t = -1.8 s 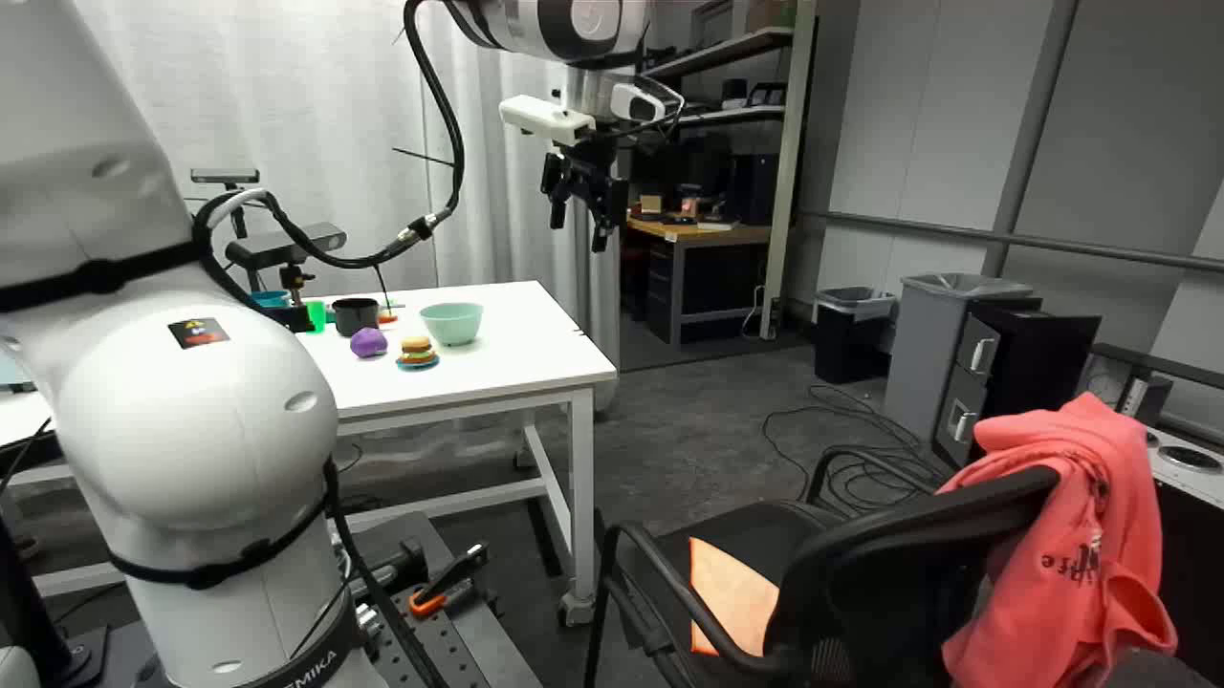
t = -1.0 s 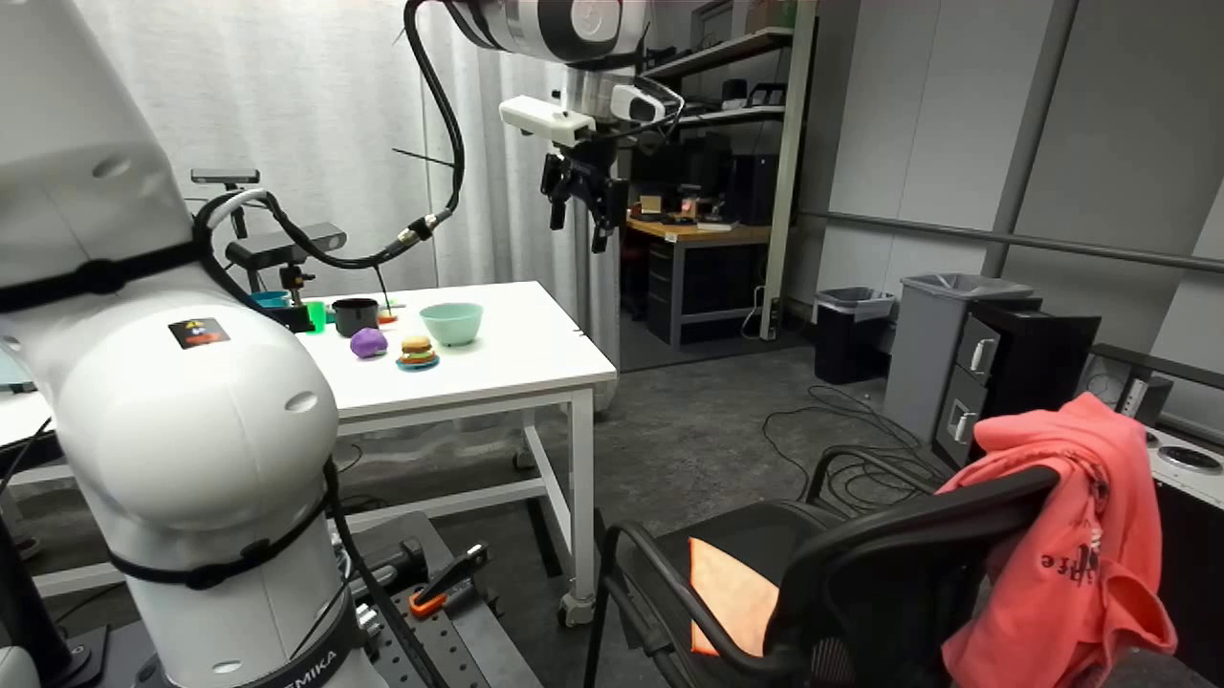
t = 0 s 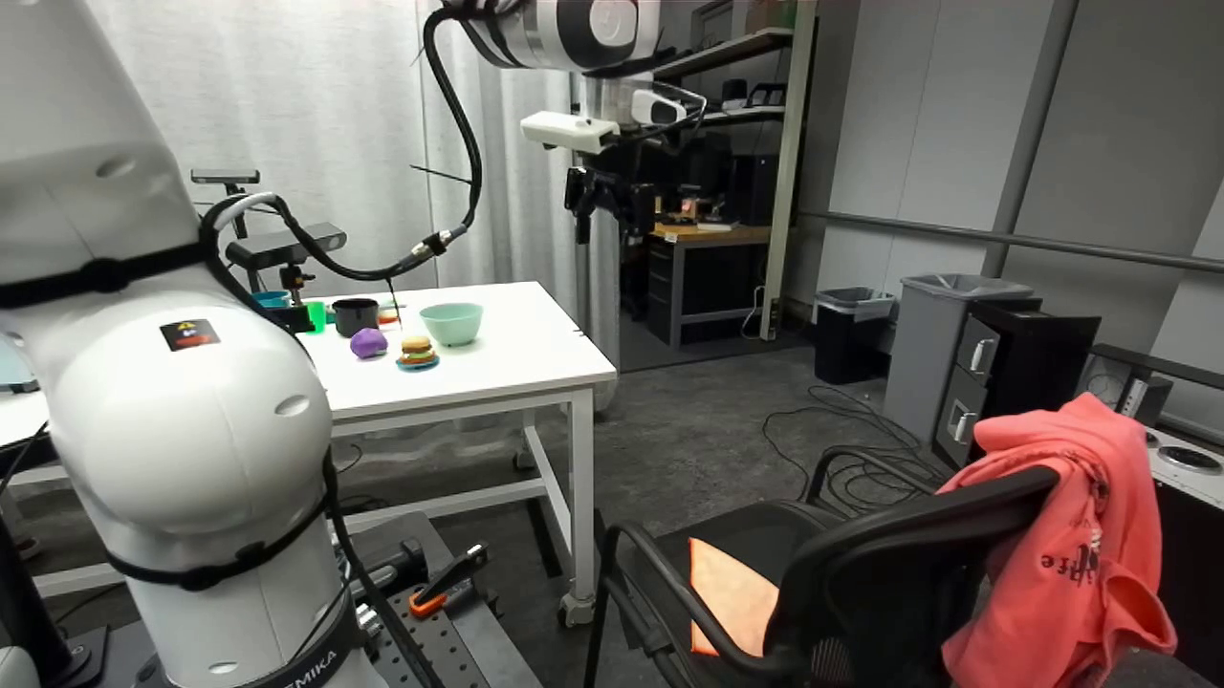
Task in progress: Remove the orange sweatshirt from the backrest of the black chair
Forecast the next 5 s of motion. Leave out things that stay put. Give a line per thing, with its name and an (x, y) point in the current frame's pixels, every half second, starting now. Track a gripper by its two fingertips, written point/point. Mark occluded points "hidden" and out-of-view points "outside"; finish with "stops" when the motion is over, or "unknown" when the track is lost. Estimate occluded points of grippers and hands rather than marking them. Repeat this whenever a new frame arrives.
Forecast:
gripper: (629, 259)/(587, 243) (692, 265)/(643, 260) (773, 254)/(715, 263) (882, 230)/(807, 257) (903, 227)/(827, 257) (905, 235)/(829, 265) (948, 283)/(869, 306) (997, 329)/(915, 352) (1033, 381)/(951, 402) (1059, 413)/(978, 434) (1069, 434)/(999, 452)

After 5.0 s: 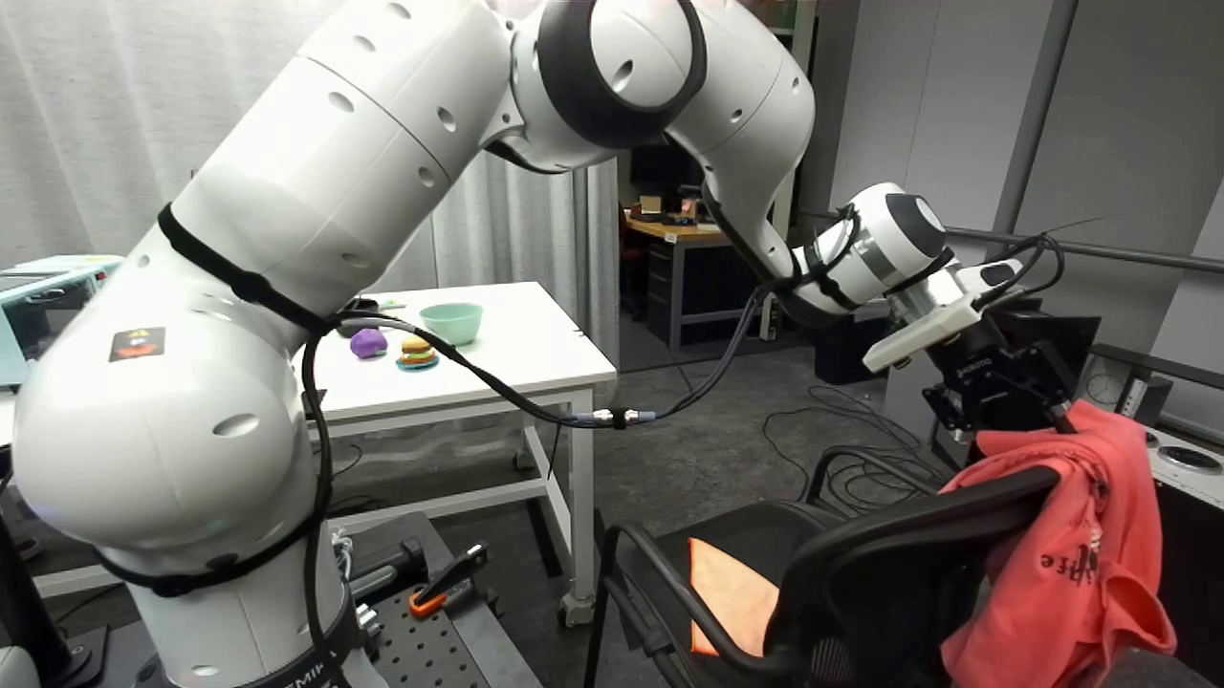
orange sweatshirt: (1067, 550) (1067, 549) (1065, 507) (1039, 462) (888, 425) (697, 408) (801, 432) (751, 451) (766, 501) (735, 532) (715, 555)
gripper: (1069, 434)/(999, 452) (1056, 432)/(1034, 438) (1012, 381)/(1008, 382) (886, 313)/(883, 314) (780, 302)/(777, 303) (751, 301)/(748, 301) (778, 306)/(775, 306) (803, 318)/(800, 318) (799, 356)/(796, 356) (767, 381)/(763, 381) (713, 410)/(709, 410)

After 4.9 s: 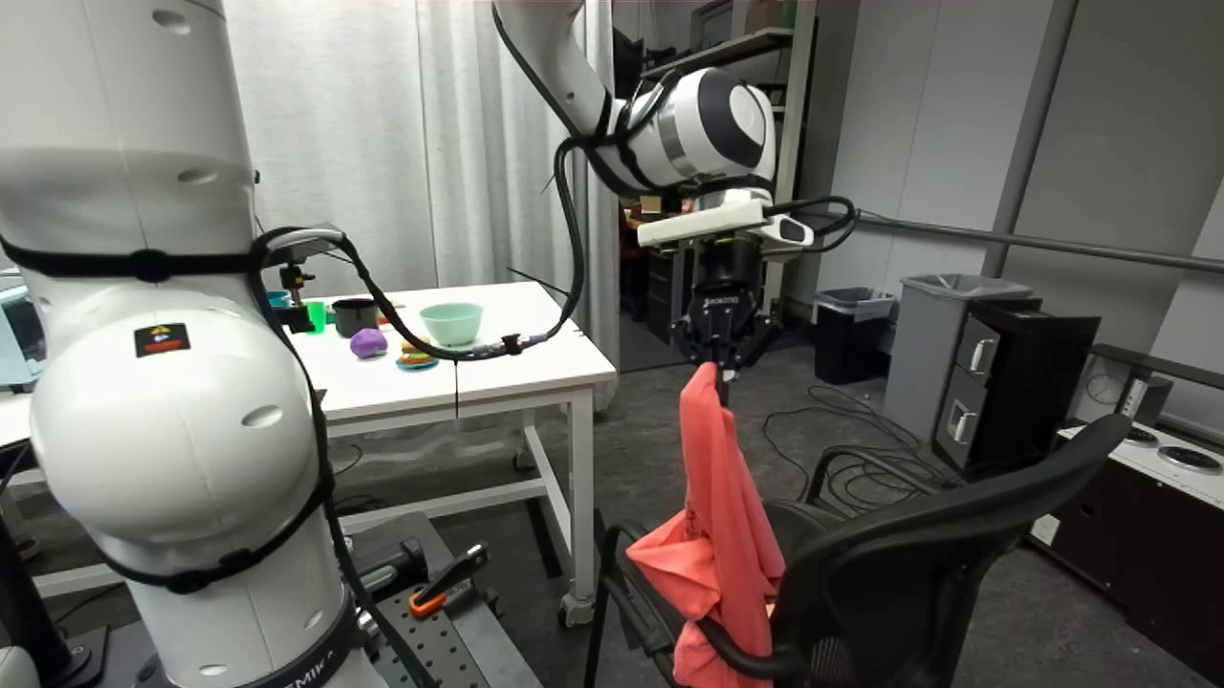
orange sweatshirt: (717, 548) (702, 598) (696, 634) (717, 640) (732, 654) stops
gripper: (723, 404)/(718, 404) (670, 438)/(666, 437) (670, 440)/(634, 436) (693, 431)/(617, 423) (694, 430)/(618, 422) (697, 428)/(619, 422) (706, 426)/(630, 421) (738, 422)/(665, 422) (753, 408)/(685, 411) (760, 399)/(695, 402) (759, 403)/(695, 406)

